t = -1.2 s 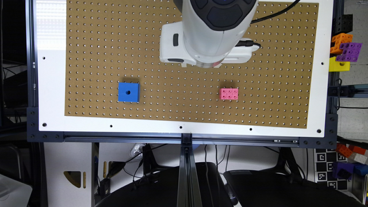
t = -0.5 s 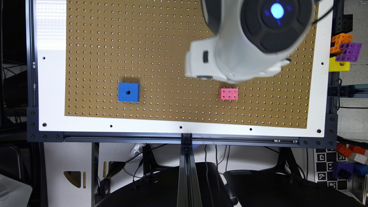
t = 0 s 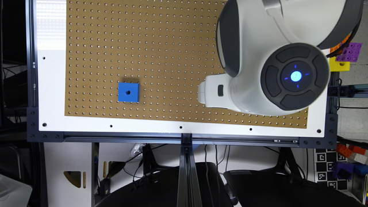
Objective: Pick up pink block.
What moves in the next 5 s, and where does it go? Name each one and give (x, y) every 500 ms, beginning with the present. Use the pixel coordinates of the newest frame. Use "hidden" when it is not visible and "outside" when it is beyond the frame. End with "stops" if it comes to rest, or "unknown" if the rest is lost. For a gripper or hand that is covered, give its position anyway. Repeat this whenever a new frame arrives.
gripper: (231, 97) (234, 96) (236, 92) (230, 89) (230, 93) (228, 93) (231, 94) (230, 94) (230, 94) (235, 94) (238, 93)

